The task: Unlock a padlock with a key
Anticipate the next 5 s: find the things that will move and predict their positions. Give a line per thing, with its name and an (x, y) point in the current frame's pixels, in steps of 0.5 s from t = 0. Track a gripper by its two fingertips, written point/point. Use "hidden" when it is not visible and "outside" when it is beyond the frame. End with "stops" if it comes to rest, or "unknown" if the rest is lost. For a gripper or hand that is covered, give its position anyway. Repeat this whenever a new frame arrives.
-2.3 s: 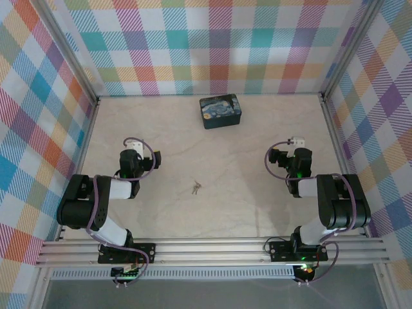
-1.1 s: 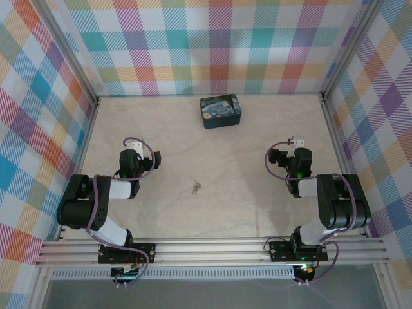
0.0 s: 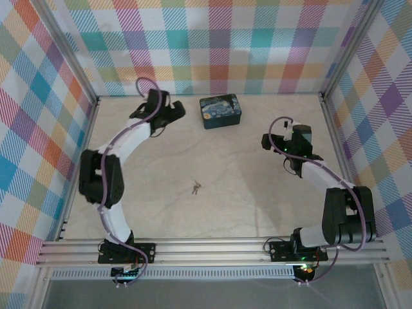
blue Starry Night tin box: (220, 111) (220, 117) (221, 122) (224, 149) (223, 150) (223, 150) (225, 147) (225, 147) (224, 147) (224, 147) (221, 150)
robot's left gripper: (159, 118)/(179, 110) (198, 115)/(216, 109) (199, 130)/(216, 127) (205, 155)/(225, 155) (194, 131)/(214, 134) (202, 145)/(219, 146) (210, 155)/(226, 156) (218, 158)/(235, 159) (200, 127)/(218, 128) (207, 126)/(223, 128) (200, 146)/(216, 146)
robot's right gripper: (269, 136)/(290, 139) (253, 148)/(273, 149) (252, 152)/(273, 153) (248, 148)/(267, 153) (241, 146)/(257, 155) (236, 137)/(250, 149) (227, 119)/(240, 131) (222, 116)/(234, 126) (240, 137)/(256, 146) (234, 147)/(248, 158) (229, 137)/(243, 147)

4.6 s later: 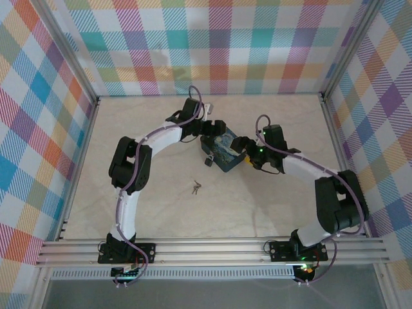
blue Starry Night tin box: (224, 147) (220, 151) (216, 154) (212, 156) stops
small dark padlock: (209, 160) (214, 166) (215, 171) (212, 173) (212, 173) hidden hidden hidden hidden hidden hidden
robot's left gripper: (209, 128)/(225, 129) (199, 148)/(215, 149) (195, 155)/(213, 156) (187, 151)/(206, 153) (161, 149)/(182, 146) (151, 166)/(171, 160) (150, 165)/(171, 159) (150, 164)/(171, 158) (151, 164)/(172, 159) (150, 168)/(171, 162) (147, 168)/(168, 162)
robot's right gripper: (233, 146)/(247, 157) (228, 137)/(242, 148) (223, 138)/(237, 148) (223, 136)/(240, 143) (217, 163)/(226, 162) (200, 187)/(209, 184) (192, 178)/(201, 176) (197, 182)/(204, 181) (204, 185)/(210, 184) (196, 179)/(205, 177) (196, 181)/(201, 178)

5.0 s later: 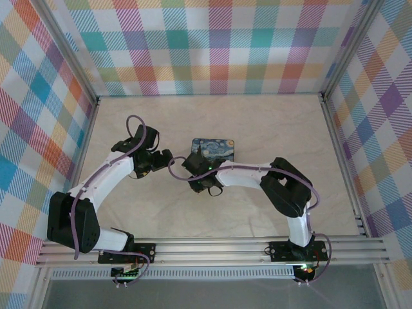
small metal keys on a ring: (200, 188) (199, 190) (208, 189) (211, 184) (212, 175) (214, 162) (216, 156) (215, 156) (215, 156) (215, 156) (211, 158)
robot's left gripper: (147, 168)/(168, 162) (146, 168)/(167, 162) (162, 170)/(178, 165) (183, 167)/(189, 164) (193, 165)/(197, 162) (194, 163)/(199, 162) (190, 160)/(196, 159) (185, 159)/(191, 157) (177, 157)/(183, 154) (176, 158)/(182, 155) (178, 152)/(184, 150)
robot's right gripper: (196, 181)/(201, 178) (200, 181)/(203, 180) (209, 184)/(209, 183) (207, 178)/(207, 178) (210, 164)/(211, 164) (210, 138)/(211, 138) (218, 154)/(220, 154) (213, 147)/(221, 147) (213, 154)/(221, 153) (219, 151)/(221, 151) (220, 157)/(221, 156)

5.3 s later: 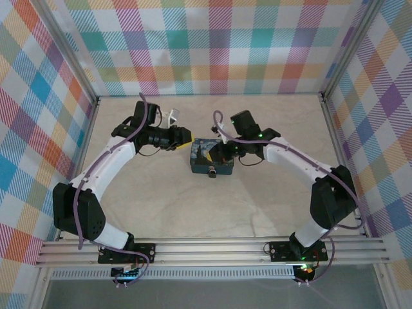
small metal keys on a ring: (208, 160) (207, 160) (206, 160) (207, 156) (206, 154) (206, 152) (205, 151) (203, 153) (203, 150) (202, 147) (203, 145)
robot's left gripper: (189, 141)/(193, 139) (199, 146)/(201, 145) (201, 148)/(204, 147) (203, 147)/(205, 146) (204, 147)/(206, 146) (204, 147)/(205, 147) (204, 146)/(204, 146) (201, 145)/(201, 145) (199, 144)/(199, 144) (199, 139)/(199, 139) (200, 136)/(200, 136)
robot's right gripper: (211, 155)/(211, 154) (208, 156)/(209, 156) (207, 154)/(208, 154) (209, 151)/(209, 151) (209, 152)/(209, 152) (208, 150)/(208, 150) (208, 148)/(208, 148) (212, 146)/(215, 146) (212, 145)/(216, 145) (206, 146)/(209, 146) (204, 144)/(206, 144)

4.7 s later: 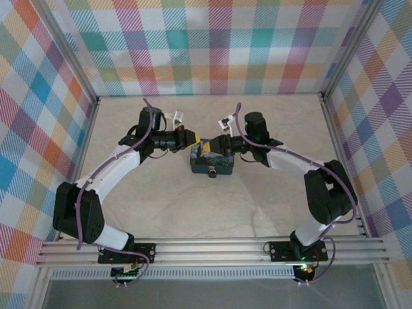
small metal keys on a ring: (202, 147) (203, 144) (203, 143) (202, 143) (203, 146) (203, 148) (203, 150) (203, 150) (203, 149) (203, 149) (213, 155)
robot's left gripper: (199, 139)/(199, 139) (199, 135)/(199, 135) (200, 136)/(200, 136) (199, 135)/(199, 135) (198, 138)/(201, 137) (202, 143)/(205, 142) (204, 144)/(204, 144) (204, 144)/(204, 144) (204, 142)/(204, 142) (203, 142)/(205, 142) (191, 148)/(199, 145)
robot's right gripper: (205, 146)/(207, 146) (204, 144)/(205, 144) (204, 143)/(205, 143) (204, 142)/(204, 142) (206, 147)/(206, 147) (205, 148)/(205, 148) (204, 148)/(205, 148) (203, 146)/(204, 146) (203, 145)/(204, 145) (204, 145)/(204, 145) (212, 150)/(212, 150)

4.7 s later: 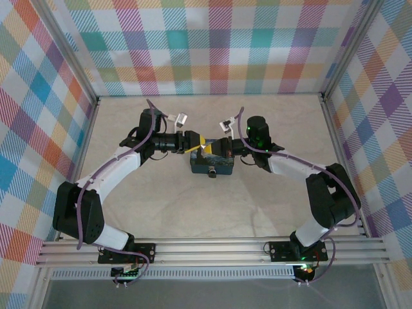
blue Starry Night tin box: (212, 156) (212, 156) (212, 156) (212, 156) (212, 154) (213, 152) (213, 149) (209, 147) (203, 151) (200, 152) (198, 152)
small dark padlock: (212, 173) hidden hidden hidden hidden hidden hidden (212, 155) (208, 156) stops
small metal keys on a ring: (203, 150) (220, 159) (237, 167) (241, 167) (241, 166) (241, 171) (240, 175) (230, 175) (221, 170) (217, 168) (214, 167)
robot's left gripper: (199, 143)/(205, 141) (191, 167)/(204, 166) (201, 181)/(216, 183) (210, 172)/(222, 174) (209, 170)/(217, 170) (210, 169)/(217, 170) (211, 159)/(217, 159) (212, 160)/(218, 157) (206, 158)/(211, 154) stops
robot's right gripper: (206, 147)/(206, 147) (226, 155)/(226, 155) (241, 165)/(241, 165) (245, 164)/(245, 164) (245, 164)/(245, 164) (244, 165)/(244, 165) (245, 174)/(245, 174) (232, 174)/(232, 174) (225, 168)/(225, 168) (217, 164)/(217, 164) (216, 163)/(216, 163)

